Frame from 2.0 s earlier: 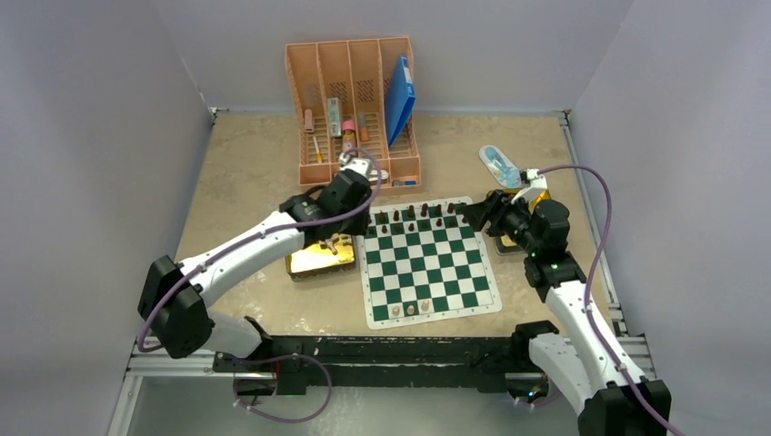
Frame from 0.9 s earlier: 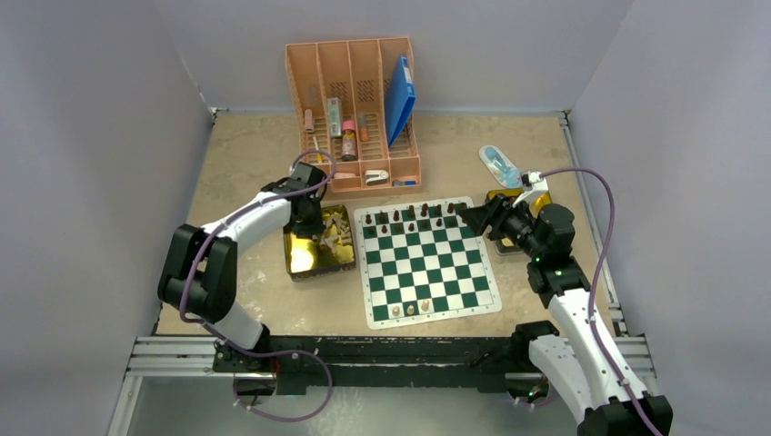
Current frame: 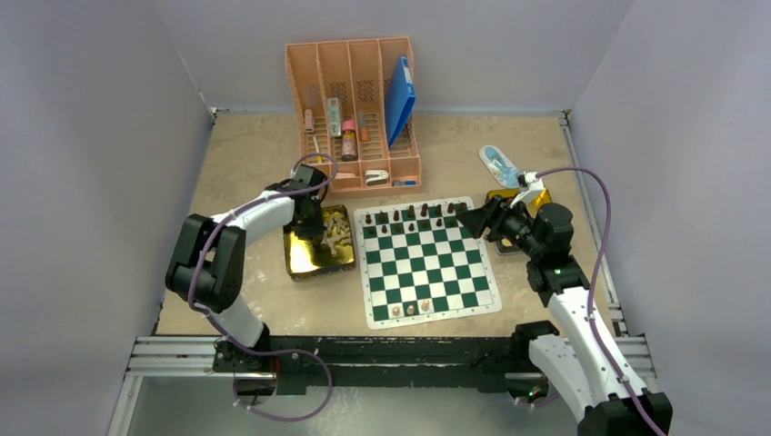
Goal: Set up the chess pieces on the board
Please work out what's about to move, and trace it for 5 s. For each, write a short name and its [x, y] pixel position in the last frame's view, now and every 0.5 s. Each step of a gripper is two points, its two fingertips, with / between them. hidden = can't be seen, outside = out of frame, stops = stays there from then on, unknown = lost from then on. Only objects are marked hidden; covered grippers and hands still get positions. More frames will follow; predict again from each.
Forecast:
light wooden pawn: [319, 246] hidden hidden [356, 247] [361, 251] [361, 253] [380, 245] [402, 235] hidden hidden hidden
robot's left gripper: [314, 238]/[319, 237] [316, 226]/[321, 225] [349, 226]/[352, 229] [357, 243]/[359, 248] [361, 251]/[362, 257] [362, 253]/[363, 259] [361, 249]/[362, 263] [353, 235]/[366, 256] [331, 227]/[359, 242] stops
robot's right gripper: [458, 213]/[472, 211] [452, 214]/[466, 212] [402, 231]/[413, 227] [377, 247]/[386, 243] [365, 249]/[374, 245] [361, 250]/[366, 248] [371, 246]/[372, 245] [422, 232]/[425, 232] [460, 257]/[462, 258] [482, 269]/[484, 271] [484, 273]/[485, 275]

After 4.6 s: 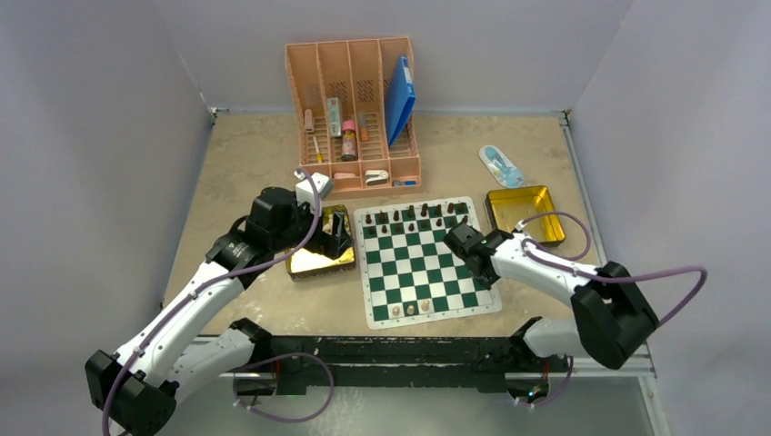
robot's left gripper: [324, 226]/[353, 240] [325, 227]/[354, 241] [327, 228]/[355, 243] [327, 228]/[355, 244] [327, 229]/[355, 244] [326, 229]/[354, 243] [311, 225]/[334, 229] [308, 225]/[323, 227] [311, 226]/[321, 228] [318, 220]/[327, 222] [321, 226]/[328, 227]
robot's right gripper: [485, 273]/[486, 275] [484, 274]/[485, 276] [486, 276]/[487, 278] [485, 277]/[486, 278] [484, 277]/[486, 281] [476, 265]/[488, 282] [471, 233]/[485, 247] [447, 216]/[461, 219] stops

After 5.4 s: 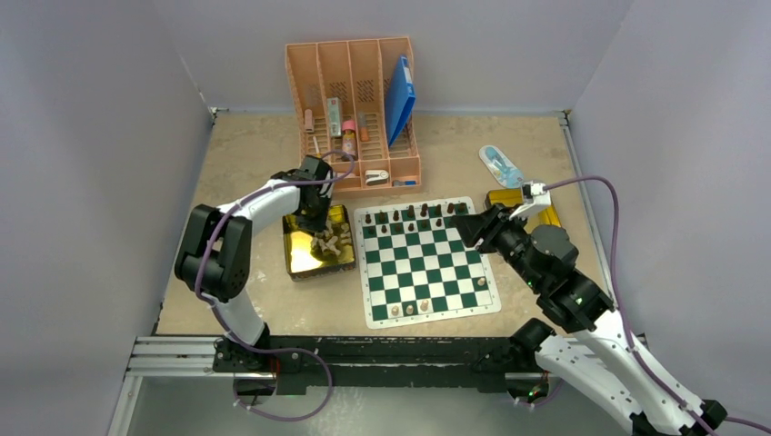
tall light wooden chess piece: [317, 238] [315, 239] [318, 235] [324, 225] [338, 235] [345, 241] [347, 244] [348, 247] [348, 249] [348, 249] [353, 243]
robot's left gripper: [315, 234]/[321, 235] [313, 236]/[320, 237] [316, 231]/[320, 231] [319, 222]/[322, 221] [336, 232]/[338, 230] [343, 235]/[344, 233] [344, 237]/[345, 235] [345, 239]/[346, 237] stops
robot's right gripper: [453, 216]/[466, 215] [455, 215]/[467, 215] [451, 215]/[463, 214] [425, 208]/[436, 203] [364, 238]/[372, 223] [340, 254]/[350, 239] [343, 251]/[352, 241] [341, 254]/[348, 244] stops

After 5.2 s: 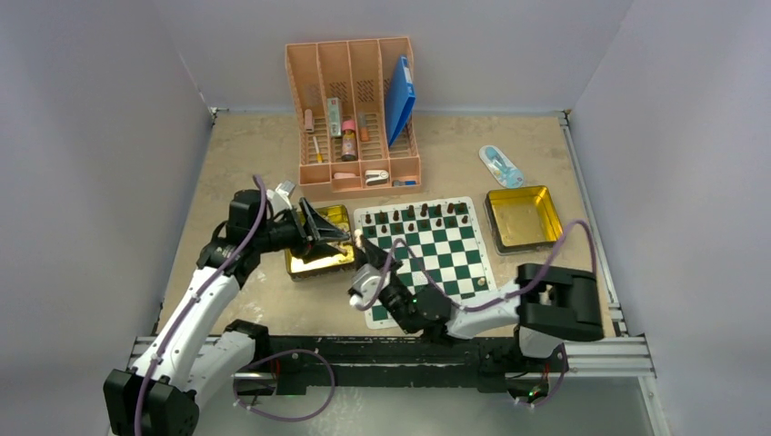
robot's left gripper: [338, 248]/[347, 235] [307, 217]/[331, 214] [296, 223]/[325, 227] [296, 223]/[326, 227] [296, 223]/[326, 228] [298, 223]/[327, 229] [299, 224]/[328, 229] stops
robot's right gripper: [354, 239]/[358, 235] [382, 248]/[387, 246] [431, 286]/[436, 286] [443, 295]/[448, 297] [447, 299]/[452, 300] [445, 293]/[450, 295] [441, 293]/[446, 295] [440, 294]/[445, 296] [439, 294]/[445, 295] [435, 292]/[446, 295] [433, 281]/[446, 285]

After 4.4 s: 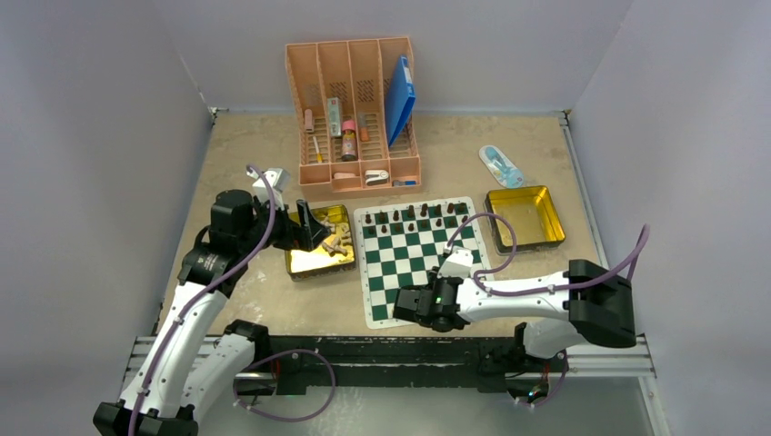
robot's left gripper: [301, 224]/[329, 230] [303, 225]/[331, 230] [308, 226]/[322, 225] [312, 235]/[321, 225] [308, 238]/[312, 231] [311, 234]/[315, 226] [312, 235]/[315, 228] [313, 236]/[315, 231] [317, 238]/[319, 231] [318, 243]/[320, 233] [321, 244]/[321, 235]
robot's right gripper: [435, 292]/[446, 295] [435, 286]/[448, 290] [413, 257]/[426, 257] [412, 256]/[423, 255] [412, 256]/[423, 254] [412, 259]/[422, 258] [406, 263]/[416, 262] stops

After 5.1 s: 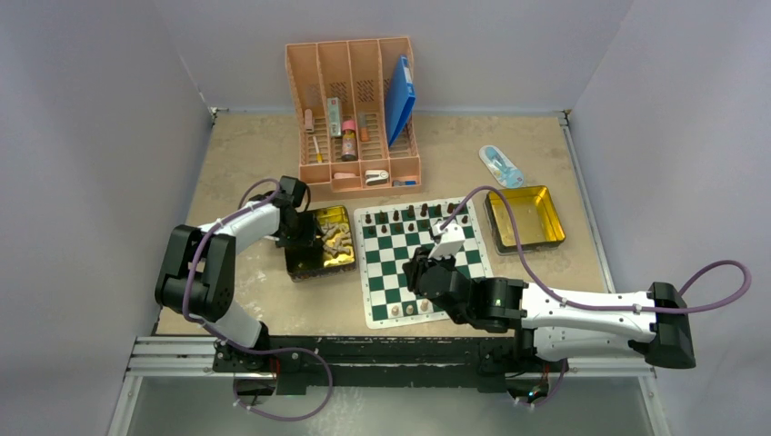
robot's left gripper: [320, 243]/[321, 236] [308, 240]/[309, 233] [307, 213]/[315, 209] [317, 223]/[326, 225] [322, 235]/[330, 237] [318, 237]/[329, 241] [323, 238]/[331, 242] [325, 244]/[326, 244] [322, 229]/[324, 229] [342, 232]/[343, 233] [351, 251]/[352, 253]
robot's right gripper: [404, 264]/[414, 262] [410, 263]/[421, 262] [413, 265]/[422, 263] [408, 269]/[419, 266] [409, 269]/[419, 265] [415, 267]/[425, 263] [416, 267]/[426, 263] [417, 267]/[427, 264] [400, 271]/[410, 268] [383, 227]/[400, 222] [356, 236]/[373, 225]

